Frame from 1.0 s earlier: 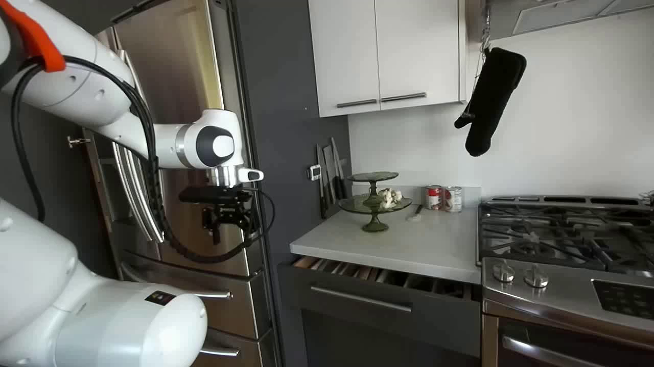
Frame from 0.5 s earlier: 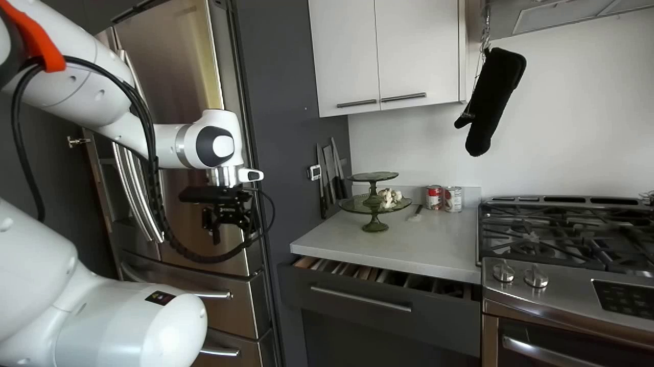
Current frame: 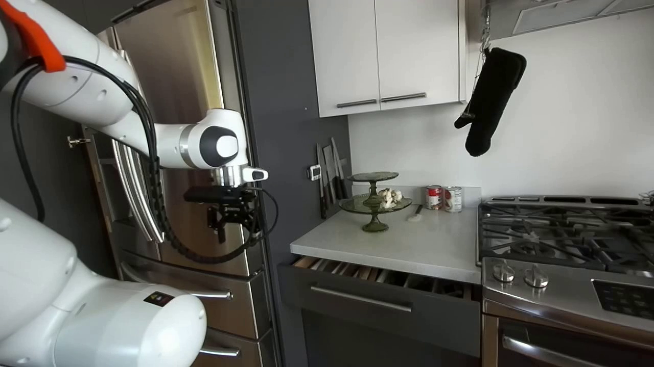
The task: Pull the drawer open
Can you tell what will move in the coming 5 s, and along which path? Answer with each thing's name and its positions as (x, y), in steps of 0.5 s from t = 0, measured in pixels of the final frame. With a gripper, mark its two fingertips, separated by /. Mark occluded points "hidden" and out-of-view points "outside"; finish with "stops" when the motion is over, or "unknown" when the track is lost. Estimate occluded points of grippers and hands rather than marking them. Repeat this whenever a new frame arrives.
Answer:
dark gray drawer with metal handle: (378, 298) (378, 298) (378, 298) (378, 298) (378, 298) (378, 298) (378, 298) (378, 298) (378, 299) (376, 303) (370, 312)
gripper: (254, 245)/(225, 243) (298, 246)/(269, 243) (347, 247)/(319, 247) (370, 260)/(343, 260) (371, 259)/(344, 259) (380, 263)/(354, 261) (388, 271)/(363, 268) (392, 278)/(366, 276) (391, 285)/(366, 283) (388, 293)/(362, 289) (370, 307)/(344, 300)

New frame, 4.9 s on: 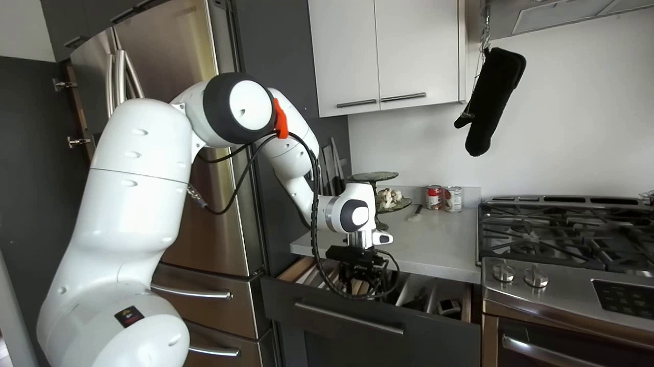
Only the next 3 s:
dark gray drawer with metal handle: (372, 310) (365, 319) (363, 322) stops
gripper: (377, 304)/(351, 297) (351, 319)/(325, 309) (331, 328)/(306, 317) (342, 317)/(319, 306) (372, 288)/(349, 278) (373, 273)/(352, 263) (370, 271)/(350, 259)

